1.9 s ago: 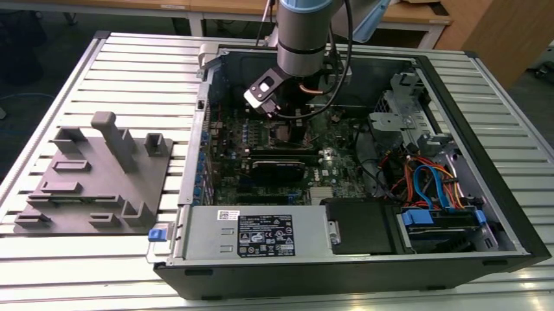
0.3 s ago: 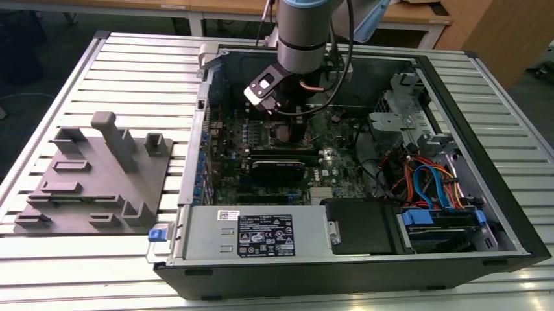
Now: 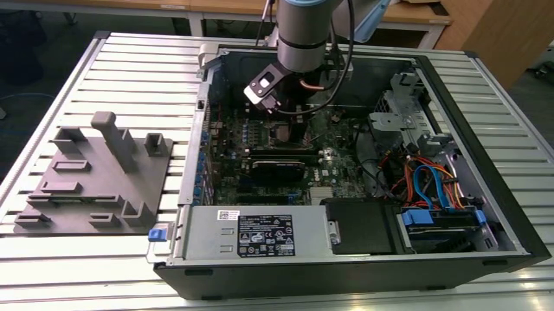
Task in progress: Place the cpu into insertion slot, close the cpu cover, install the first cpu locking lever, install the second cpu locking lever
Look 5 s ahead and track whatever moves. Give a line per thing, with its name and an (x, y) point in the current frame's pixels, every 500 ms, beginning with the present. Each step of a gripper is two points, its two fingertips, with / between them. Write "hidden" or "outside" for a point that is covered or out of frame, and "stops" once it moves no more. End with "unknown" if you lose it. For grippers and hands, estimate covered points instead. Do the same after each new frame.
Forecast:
gripper: (292, 145)/(290, 127) (292, 143)/(290, 125) (292, 139)/(291, 127) (291, 134)/(291, 132) (291, 133)/(291, 133) stops

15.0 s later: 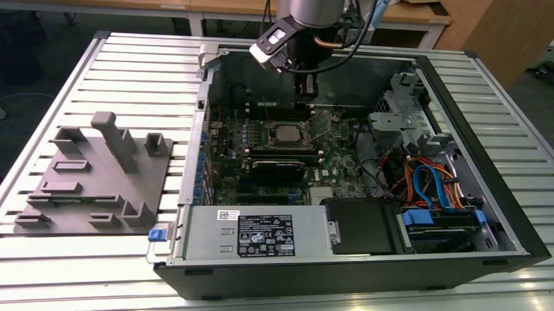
gripper: (298, 114)/(298, 114) (300, 114)/(300, 114) (304, 114)/(304, 114) (307, 114)/(307, 114) (309, 114)/(309, 114) (312, 114)/(312, 114) (314, 114)/(314, 114) stops

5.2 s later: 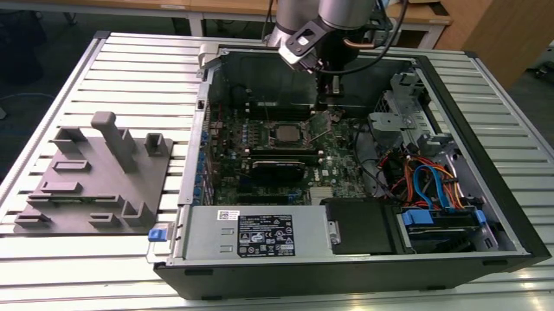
gripper: (319, 114)/(319, 114) (320, 114)/(320, 114) (322, 114)/(322, 114) (323, 114)/(323, 114) (323, 114)/(323, 114) (323, 114)/(323, 114) (324, 114)/(324, 114) (326, 114)/(326, 114) (328, 116)/(328, 116) (332, 118)/(332, 118) (335, 120)/(335, 120)

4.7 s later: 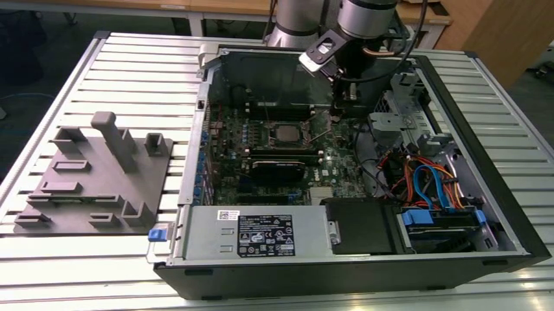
gripper: (333, 118)/(333, 118) (337, 121)/(337, 121) (337, 123)/(337, 123) (335, 124)/(335, 124) (331, 124)/(331, 124) (329, 124)/(329, 123) (326, 123)/(326, 123) (323, 123)/(323, 123) stops

